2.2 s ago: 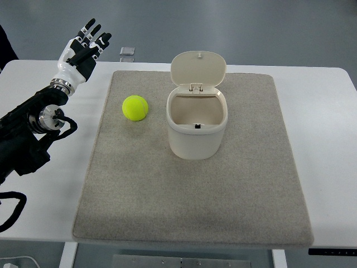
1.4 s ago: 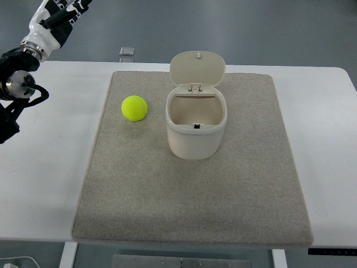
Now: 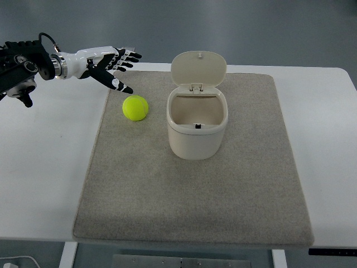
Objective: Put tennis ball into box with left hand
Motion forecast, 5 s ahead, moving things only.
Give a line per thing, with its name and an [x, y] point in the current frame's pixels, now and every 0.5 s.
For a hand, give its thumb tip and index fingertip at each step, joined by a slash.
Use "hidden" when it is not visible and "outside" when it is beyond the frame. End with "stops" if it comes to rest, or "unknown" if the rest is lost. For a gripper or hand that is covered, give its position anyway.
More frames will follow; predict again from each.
yellow tennis ball: [135, 108] [135, 108] [135, 108] [135, 108] [135, 108] [135, 108] [135, 108] [135, 108] [137, 102] [141, 89] [145, 65]
black and white robot hand: [132, 92]/[141, 56] [127, 108]/[144, 74] [130, 117]/[150, 86] [129, 117]/[149, 88] [131, 120]/[150, 92] [133, 124]/[152, 96] [132, 122]/[151, 94] [134, 124]/[153, 99] [139, 119]/[155, 96] [146, 103]/[157, 83] [154, 76]/[159, 59]

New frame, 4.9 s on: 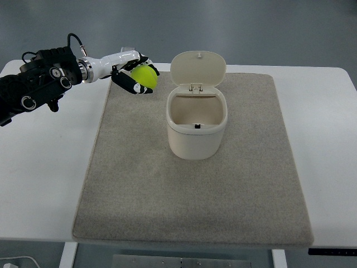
yellow tennis ball: [143, 79] [148, 26] hidden hidden [303, 20] [269, 62] [231, 72] [215, 95] [199, 100] [194, 100] [189, 100]
black and white robot hand: [152, 91]/[158, 74] [162, 31]/[160, 14] outside outside [324, 26]/[326, 1] [285, 72]/[290, 49] [243, 87]/[253, 64] [225, 110]/[237, 89] [209, 116]/[219, 96] [204, 115]/[214, 95] [200, 114]/[209, 94]

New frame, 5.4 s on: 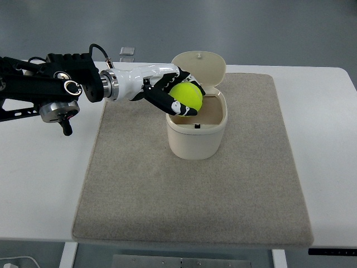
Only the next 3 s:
yellow tennis ball: [185, 99] [186, 124] [184, 133] [181, 132] stops
black and white robot hand: [196, 113]/[205, 94] [198, 115]/[208, 90] outside outside outside outside [77, 24]/[79, 1]

